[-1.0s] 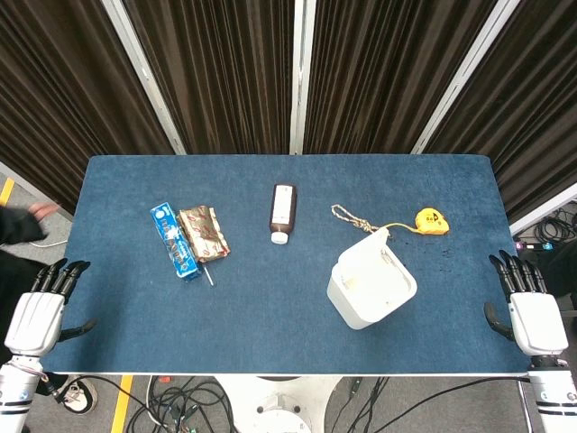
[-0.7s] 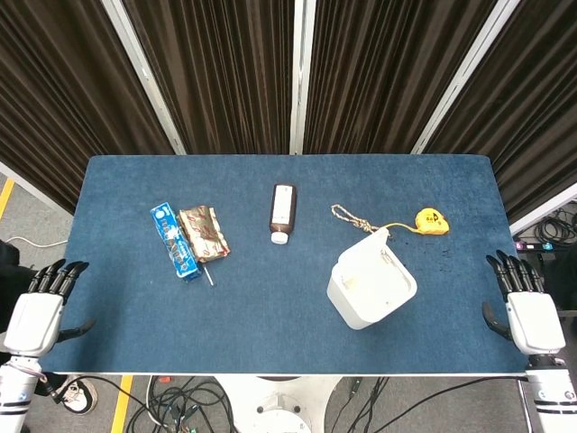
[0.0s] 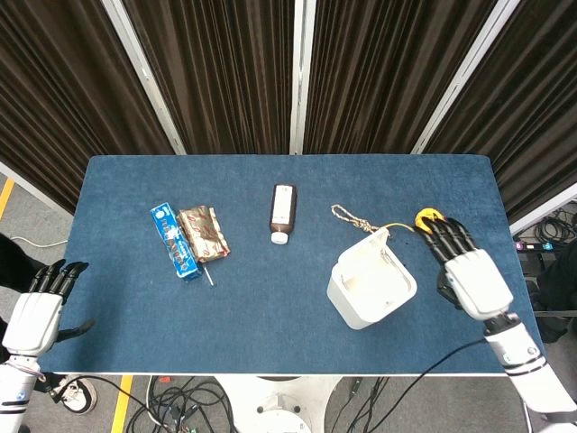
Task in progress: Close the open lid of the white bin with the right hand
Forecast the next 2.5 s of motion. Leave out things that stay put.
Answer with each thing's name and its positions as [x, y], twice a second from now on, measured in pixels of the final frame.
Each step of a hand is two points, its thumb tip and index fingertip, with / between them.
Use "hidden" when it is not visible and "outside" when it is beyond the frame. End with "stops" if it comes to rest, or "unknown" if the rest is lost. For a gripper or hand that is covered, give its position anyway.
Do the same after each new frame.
right robot hand: [441, 275]/[416, 228] [383, 264]/[346, 225] [372, 269]/[337, 233] [386, 282]/[351, 247] [398, 312]/[362, 279] [398, 316]/[362, 282]

